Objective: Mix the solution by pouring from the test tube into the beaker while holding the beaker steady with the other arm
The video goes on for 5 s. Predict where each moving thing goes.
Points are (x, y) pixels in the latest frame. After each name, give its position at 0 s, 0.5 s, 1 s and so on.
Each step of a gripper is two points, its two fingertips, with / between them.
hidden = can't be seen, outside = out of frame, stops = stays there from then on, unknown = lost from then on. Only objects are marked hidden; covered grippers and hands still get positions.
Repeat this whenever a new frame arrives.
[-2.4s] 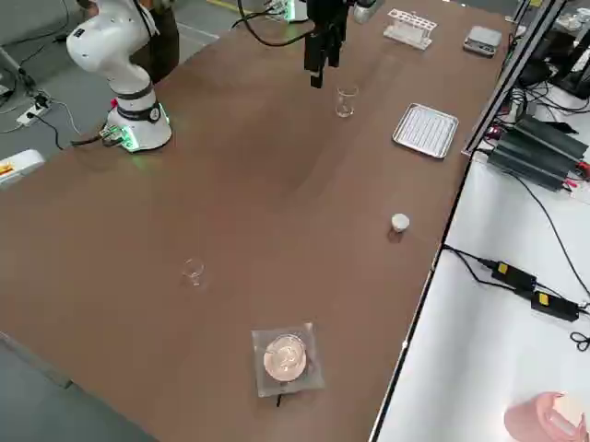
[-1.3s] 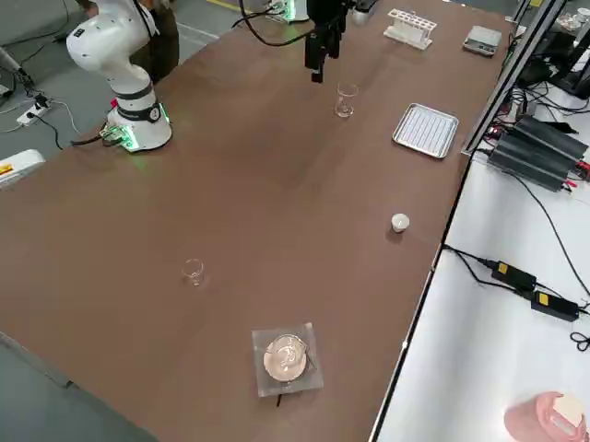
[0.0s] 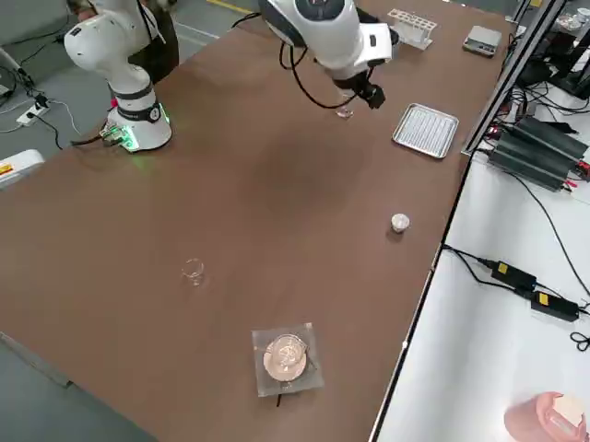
left gripper: (376, 108)/(369, 88) (380, 121)/(374, 98) (385, 135)/(380, 107) (380, 136)/(374, 108) (370, 129)/(362, 104) (360, 126)/(352, 102) (355, 124)/(347, 101) stops
right gripper: outside outside (419, 0)/(433, 6) (415, 3)/(429, 8) (406, 8)/(421, 13) (404, 11)/(418, 15) (405, 12)/(416, 16) (407, 13)/(415, 17) (409, 14)/(414, 17) stops

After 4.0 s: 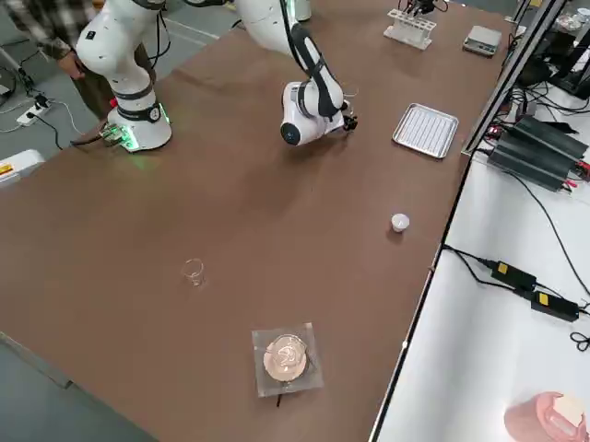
glass test tube: (411, 23) (412, 21) (412, 19) (412, 17) (413, 14) (414, 9) (415, 5) hidden hidden hidden hidden

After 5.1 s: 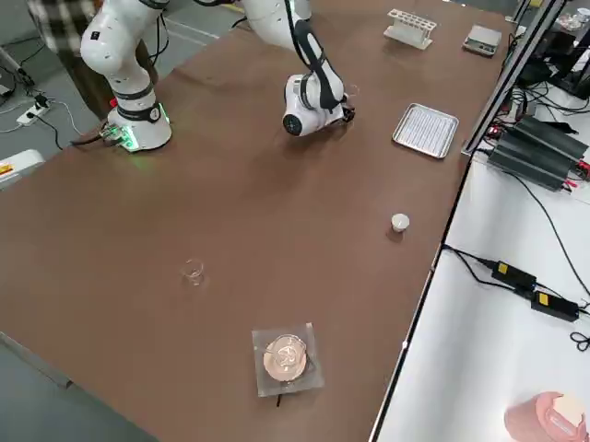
glass test tube: hidden hidden hidden (414, 21) (406, 29) (394, 37) (383, 45) (370, 56) (362, 67) (361, 77) (359, 80)
right gripper: outside outside outside (412, 14)/(418, 18) (403, 26)/(409, 29) (391, 34)/(396, 38) (378, 43)/(384, 47) (366, 53)/(372, 58) (360, 64)/(365, 69) (360, 73)/(365, 77) (357, 75)/(362, 80)

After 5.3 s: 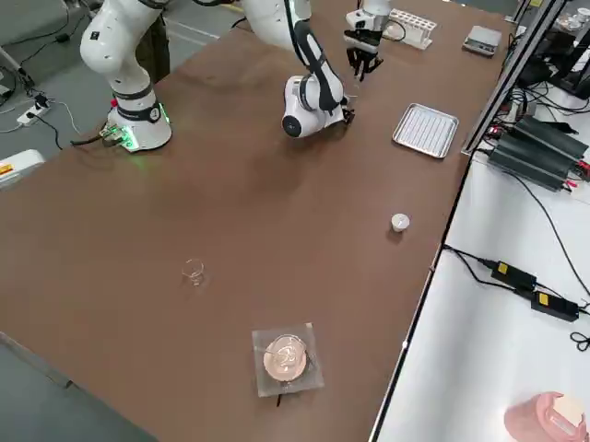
glass test tube: (358, 82) (359, 82) (361, 82) (363, 81) (363, 80) (364, 77) (365, 75) (366, 72) (367, 70) (368, 69) (370, 66)

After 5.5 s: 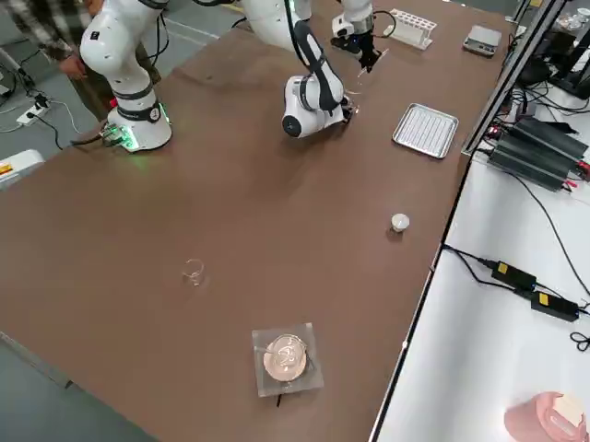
glass test tube: (372, 64) (372, 64) (381, 54) (396, 39) (426, 19) hidden hidden hidden hidden hidden hidden
left gripper: (355, 111)/(345, 99) (355, 111)/(345, 99) (356, 111)/(345, 99) (357, 111)/(345, 98) (361, 113)/(352, 95) (366, 115)/(360, 93) (371, 118)/(369, 92) (377, 121)/(377, 90) (389, 123)/(391, 92) (402, 125)/(405, 94) (402, 127)/(408, 97)
right gripper: (363, 67)/(369, 73) (363, 67)/(369, 72) (375, 56)/(380, 60) (394, 37)/(399, 41) (423, 17)/(429, 20) outside outside outside outside outside outside

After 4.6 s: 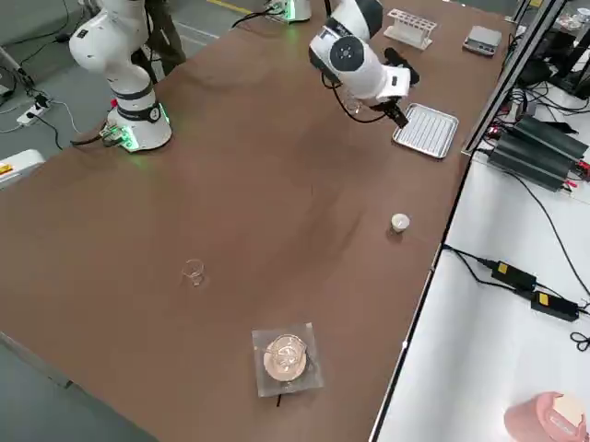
left gripper: (405, 125)/(408, 95) (402, 128)/(408, 98) (399, 130)/(407, 101) (392, 124)/(403, 96) (382, 114)/(396, 88) (366, 101)/(382, 77) (348, 87)/(366, 65) (326, 72)/(346, 51) (305, 57)/(325, 38) (296, 52)/(317, 33) (297, 53)/(318, 33)

